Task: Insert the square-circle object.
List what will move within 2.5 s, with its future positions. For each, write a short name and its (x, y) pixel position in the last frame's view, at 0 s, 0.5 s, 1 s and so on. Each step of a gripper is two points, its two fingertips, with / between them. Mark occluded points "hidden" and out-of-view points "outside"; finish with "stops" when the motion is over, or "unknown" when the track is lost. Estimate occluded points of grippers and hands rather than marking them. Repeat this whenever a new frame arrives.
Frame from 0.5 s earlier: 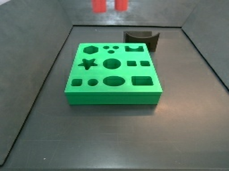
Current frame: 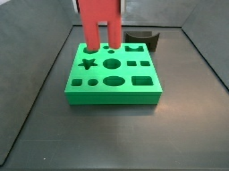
red two-pronged square-circle peg: (101, 15) (90, 42) (83, 59) (77, 66) (79, 76) (84, 82)
green shape board: (113, 74) (113, 74) (113, 74) (111, 75) (112, 77) (116, 80)
robot gripper: (78, 13)/(122, 14) (72, 42)/(107, 44) (66, 59)/(99, 60) (61, 66)/(94, 68) (63, 75)/(95, 79) (69, 81)/(100, 85)

